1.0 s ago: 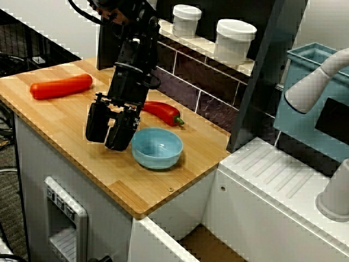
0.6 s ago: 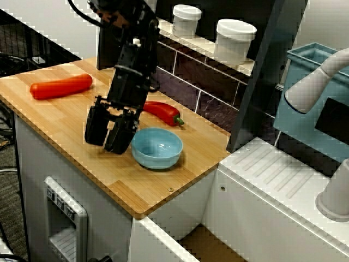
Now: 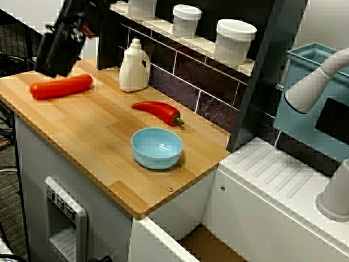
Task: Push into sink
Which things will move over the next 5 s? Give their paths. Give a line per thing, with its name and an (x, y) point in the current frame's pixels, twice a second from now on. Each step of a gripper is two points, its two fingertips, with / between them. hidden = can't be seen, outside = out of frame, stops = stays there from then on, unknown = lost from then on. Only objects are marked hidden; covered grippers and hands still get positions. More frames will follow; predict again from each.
black robot gripper: (45, 73)/(59, 75) (59, 86)/(77, 90) (79, 95)/(101, 101) (97, 98)/(120, 104) (116, 114)/(140, 120) (135, 129)/(161, 136) (148, 139)/(176, 147) (155, 138)/(182, 146) (155, 139)/(179, 149) (160, 145)/(184, 156) (168, 156)/(193, 173)

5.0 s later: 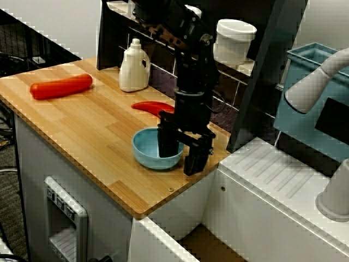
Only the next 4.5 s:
light blue bowl: (158, 148) (178, 187) (198, 226) (207, 242) stops
black robot gripper: (168, 156)/(193, 173) (208, 193)/(242, 210) (247, 231)/(291, 247) (267, 247)/(314, 261) stops

